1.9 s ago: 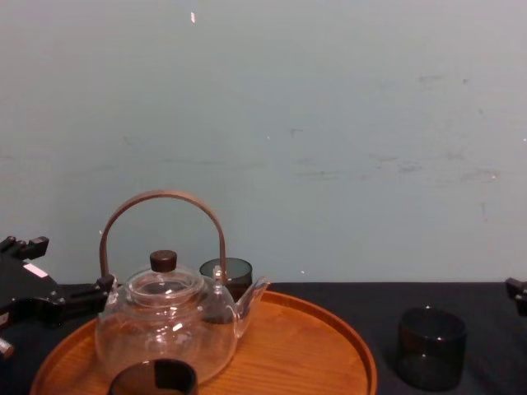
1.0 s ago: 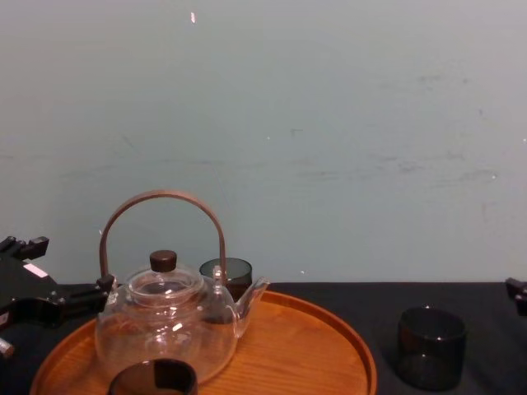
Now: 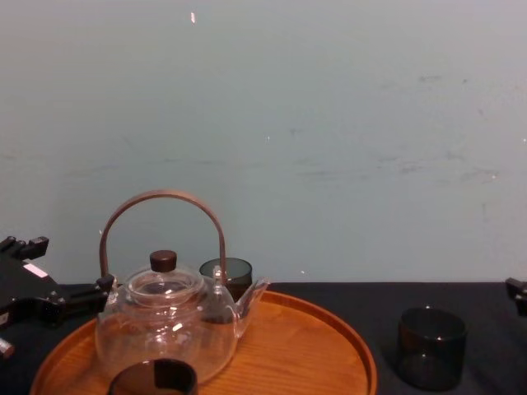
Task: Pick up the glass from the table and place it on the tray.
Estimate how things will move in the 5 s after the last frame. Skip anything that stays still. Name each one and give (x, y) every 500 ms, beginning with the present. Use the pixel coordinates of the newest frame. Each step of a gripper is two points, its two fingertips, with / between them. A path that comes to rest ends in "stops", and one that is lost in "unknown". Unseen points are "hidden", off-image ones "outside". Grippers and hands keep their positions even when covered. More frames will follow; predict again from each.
right gripper: (510, 287)/(525, 251) (503, 293)/(525, 256) (509, 308)/(525, 267) (518, 325)/(525, 279) (514, 348)/(525, 296) (459, 381)/(509, 323) (427, 376)/(476, 318) (406, 393)/(455, 359) (418, 393)/(467, 392) (428, 393)/(477, 393) (439, 393)/(487, 393)

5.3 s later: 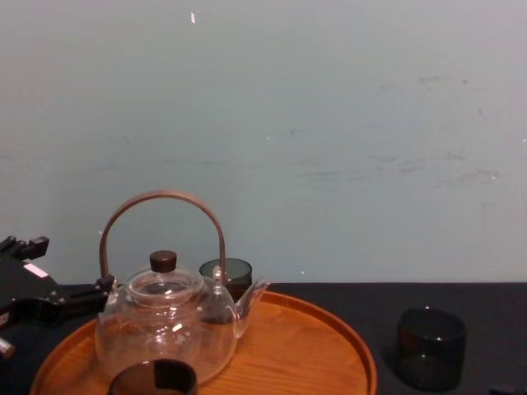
smoked glass cup: hidden hidden hidden hidden hidden hidden hidden hidden (462, 392) (452, 381) (423, 364)
right gripper: (445, 393)/(492, 393) (450, 393)/(499, 392) outside outside outside outside outside outside outside (408, 393)/(457, 368) (383, 381)/(432, 347)

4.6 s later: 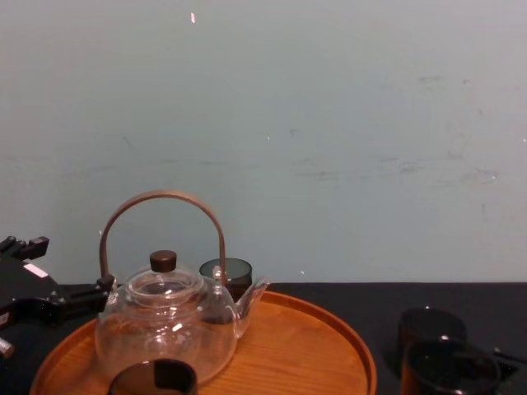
smoked glass cup: (450, 379) (417, 360) (384, 342) (357, 351) (323, 356) (296, 361) (286, 368) (286, 374) (285, 378) stops
right gripper: (408, 393)/(457, 368) (377, 377)/(425, 342) (346, 359)/(394, 316) (319, 371)/(366, 327) (288, 378)/(334, 331) (262, 387)/(308, 337) (251, 393)/(298, 346) (249, 393)/(299, 349) (250, 393)/(302, 355) (270, 393)/(323, 363) (305, 393)/(359, 369)

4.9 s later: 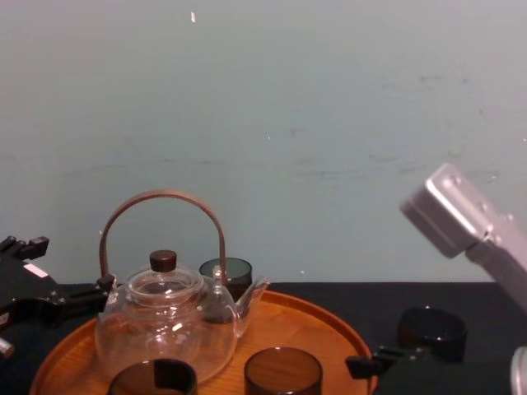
right gripper: (295, 393)/(350, 367) (344, 393)/(396, 379) (392, 393)/(443, 390) outside outside (484, 383)/(525, 338) (450, 368)/(500, 331) (433, 362)/(480, 327) (421, 354)/(466, 319) (411, 350)/(455, 318) (401, 346)/(444, 316)

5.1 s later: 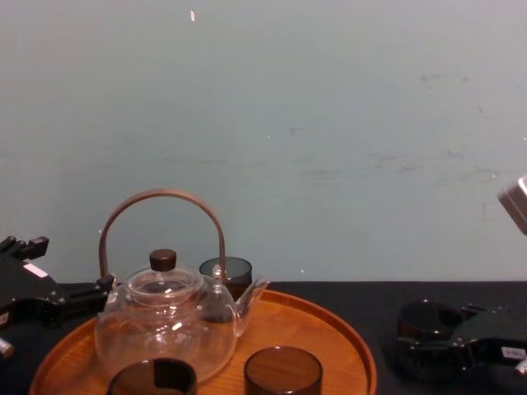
smoked glass cup: (429, 341) (414, 319) (388, 298) (347, 287) (315, 296) (301, 314) (290, 329) (291, 331) (291, 332) stops
right gripper: (399, 346)/(442, 316) (385, 325)/(426, 295) (361, 303)/(400, 273) (320, 291)/(359, 261) (288, 302)/(328, 271) (274, 321)/(313, 288) (262, 337)/(302, 303) (264, 342)/(305, 307) (266, 351)/(308, 313) (277, 359)/(321, 319) (321, 345)/(367, 303)

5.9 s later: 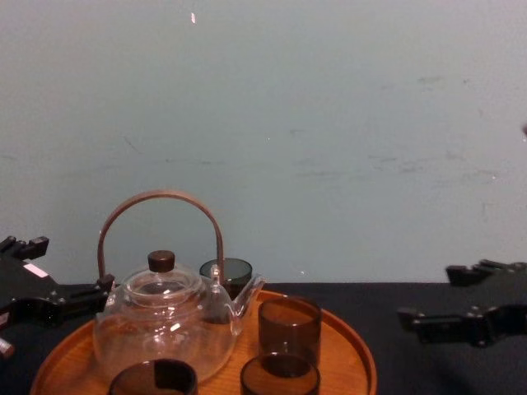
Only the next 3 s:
right gripper: (401, 318)/(450, 276) (425, 322)/(476, 281) (439, 324)/(491, 285) (438, 324)/(491, 284) (437, 324)/(490, 284) (466, 310)/(506, 271) (501, 293)/(525, 256)

